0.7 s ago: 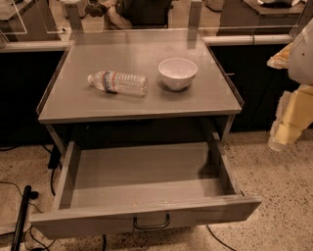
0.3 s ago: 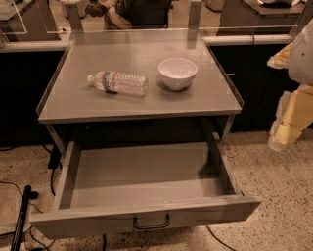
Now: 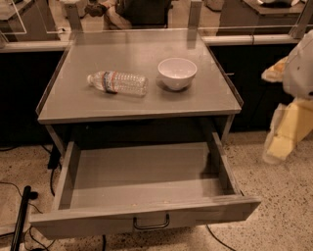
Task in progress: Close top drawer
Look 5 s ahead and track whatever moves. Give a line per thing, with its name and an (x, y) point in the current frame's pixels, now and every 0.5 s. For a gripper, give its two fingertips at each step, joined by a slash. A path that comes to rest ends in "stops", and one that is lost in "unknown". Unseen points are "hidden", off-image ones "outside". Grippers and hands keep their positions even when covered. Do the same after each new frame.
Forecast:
robot gripper with yellow fingers: (262, 76)/(268, 160) (247, 120)/(250, 164) (237, 164)/(238, 173) (235, 170)/(237, 178) (230, 179)/(231, 187) (223, 192)/(224, 199) (216, 206)/(217, 213) (209, 219)/(210, 226) (203, 226)/(204, 234) (200, 229)/(201, 238) (200, 229)/(200, 239)

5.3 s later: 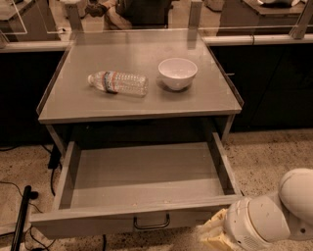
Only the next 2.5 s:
gray top drawer: (146, 185) (145, 179) (145, 168) (145, 163) (144, 161) (144, 160)
robot gripper with yellow fingers: (200, 229)/(200, 239) (200, 202)/(193, 247) (198, 187)/(190, 232) (190, 180)/(184, 202) (189, 177)/(184, 197) (189, 175)/(183, 202)

